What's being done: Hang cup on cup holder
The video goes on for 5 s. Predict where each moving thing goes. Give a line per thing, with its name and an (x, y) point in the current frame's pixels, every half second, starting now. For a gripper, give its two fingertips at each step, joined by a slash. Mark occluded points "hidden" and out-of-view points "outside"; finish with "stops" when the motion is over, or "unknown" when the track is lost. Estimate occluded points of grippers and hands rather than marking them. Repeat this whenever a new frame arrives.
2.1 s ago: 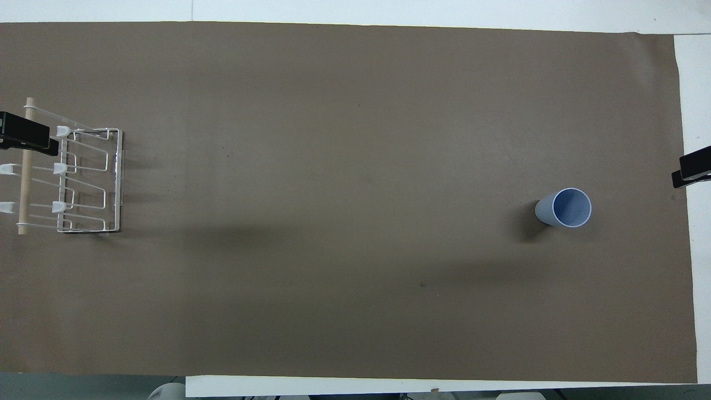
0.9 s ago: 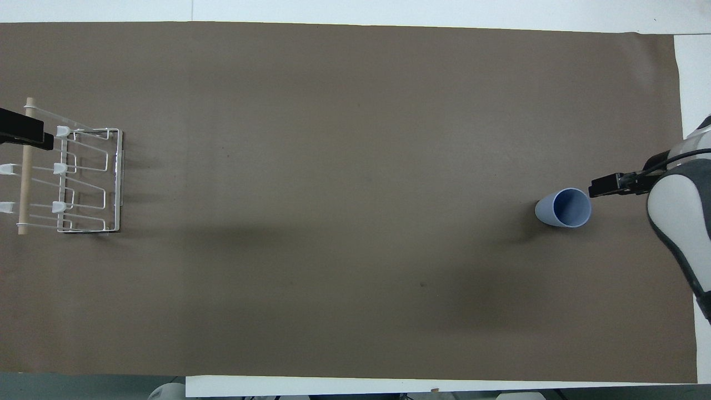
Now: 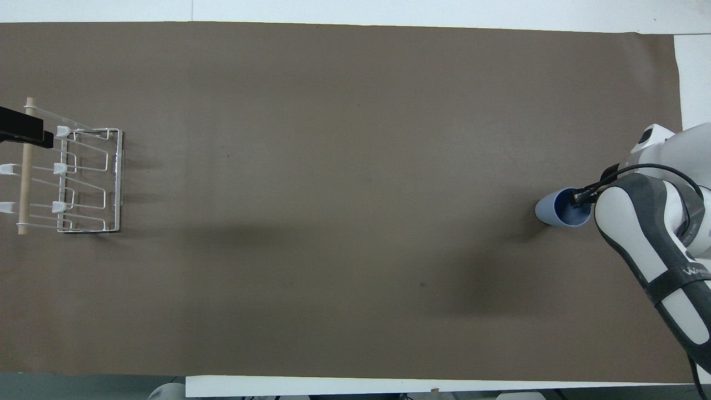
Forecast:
blue plastic cup: (564, 208) (568, 199) (510, 175) (399, 156) (328, 168) (298, 179) (294, 181) (295, 179) (290, 176) (259, 170) (122, 153)
robot's left gripper: (44, 140)/outside (44, 140)/outside (65, 146)/(5, 160) (174, 146)/(135, 186) (249, 128)/(238, 184) (283, 143)/(278, 197) (287, 153)/(282, 206) (300, 158)/(296, 201) (300, 157)/(296, 199) (257, 152)/(254, 192) (101, 124)/(92, 165)
robot's right gripper: (580, 198)/(569, 200) (581, 195)/(580, 195) (531, 178)/(530, 178) (409, 169)/(408, 168) (328, 187)/(328, 185) (306, 199)/(305, 197) (306, 199)/(305, 197) (305, 196)/(304, 195) (308, 194)/(303, 185) (408, 176)/(388, 142) (549, 176)/(511, 155)

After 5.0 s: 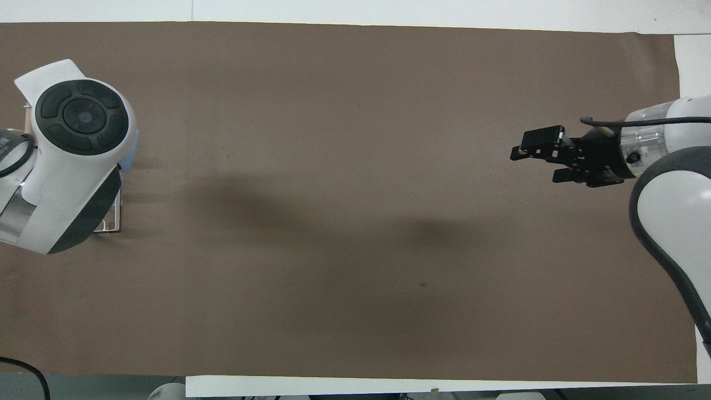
blue plastic cup: (113, 152) hidden hidden hidden hidden hidden hidden (87, 137) stops
robot's left gripper: (91, 121)/(82, 162) (16, 106)/outside (21, 111)/(8, 148) (26, 107)/(12, 143) (30, 100)/(15, 136) (44, 102)/(30, 136) (52, 102)/(34, 144) (13, 74)/outside (2, 84)/outside (42, 120)/outside (56, 140)/outside
robot's right gripper: (557, 175)/(518, 155) (707, 183)/(643, 170) outside/(674, 190) outside/(680, 191) outside/(676, 192) stops

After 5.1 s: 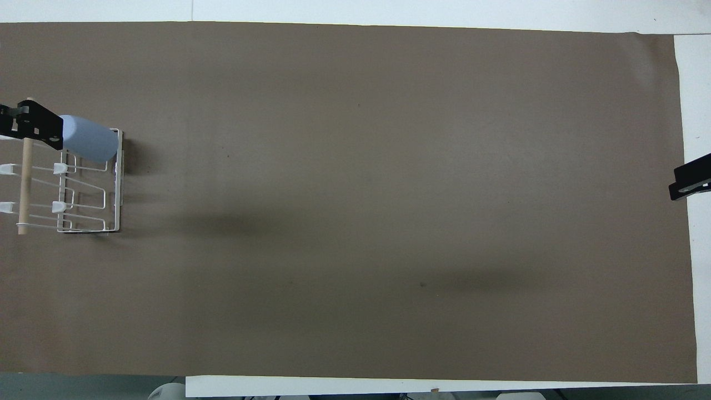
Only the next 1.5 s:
robot's left gripper: (54, 143)/outside (53, 116)/outside (46, 134)/outside (36, 134)/outside

